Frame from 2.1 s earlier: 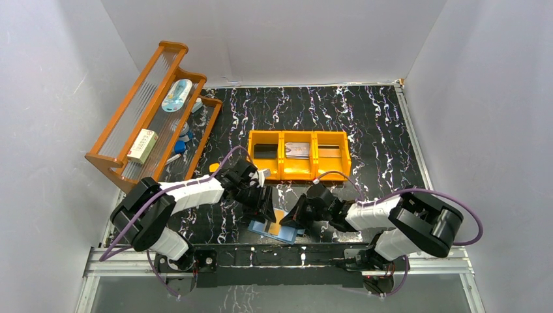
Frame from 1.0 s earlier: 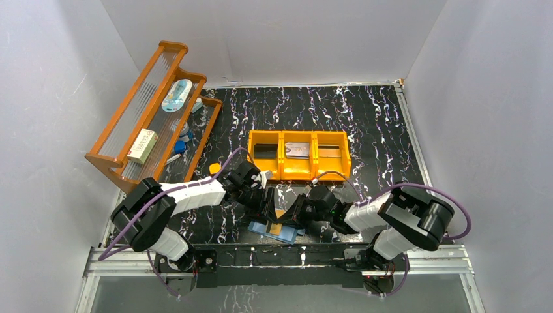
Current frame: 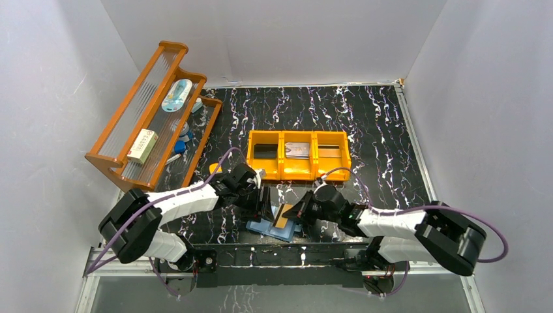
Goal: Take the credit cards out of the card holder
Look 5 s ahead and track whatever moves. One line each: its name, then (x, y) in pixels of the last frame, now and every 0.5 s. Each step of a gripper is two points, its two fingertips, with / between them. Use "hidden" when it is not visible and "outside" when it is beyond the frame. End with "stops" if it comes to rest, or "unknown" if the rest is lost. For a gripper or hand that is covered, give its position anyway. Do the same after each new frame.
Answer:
gold credit card: (283, 216) (289, 204) (290, 188) (295, 169) (300, 158) hidden hidden hidden hidden hidden hidden
left gripper: (260, 220)/(273, 220) (246, 208)/(257, 205) (229, 194)/(235, 186) (220, 189)/(223, 178) stops
right gripper: (283, 216)/(285, 214) (288, 204)/(291, 202) (290, 189)/(292, 186) (295, 172)/(297, 169) (305, 157)/(308, 154) (316, 154)/(318, 151) (319, 158)/(321, 154) (317, 157)/(319, 153) stops

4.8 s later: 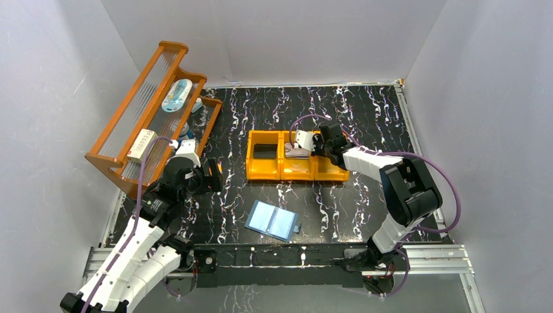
left gripper: (219, 191)/(222, 180) (219, 191)/(222, 180) (219, 191)/(222, 180) (220, 191)/(223, 180) (223, 192)/(225, 181) (225, 192)/(228, 181) (229, 195)/(237, 185) (246, 209)/(258, 207) (251, 217)/(264, 217) (253, 219)/(267, 219) (244, 209)/(254, 205)
right gripper: (315, 155)/(317, 151) (314, 155)/(316, 151) (312, 153)/(315, 148) (321, 154)/(313, 137) (291, 187)/(299, 184) (279, 211)/(294, 217) (276, 216)/(292, 224) (272, 215)/(293, 225) (271, 215)/(293, 226) (270, 215)/(292, 226) (277, 207)/(295, 213)

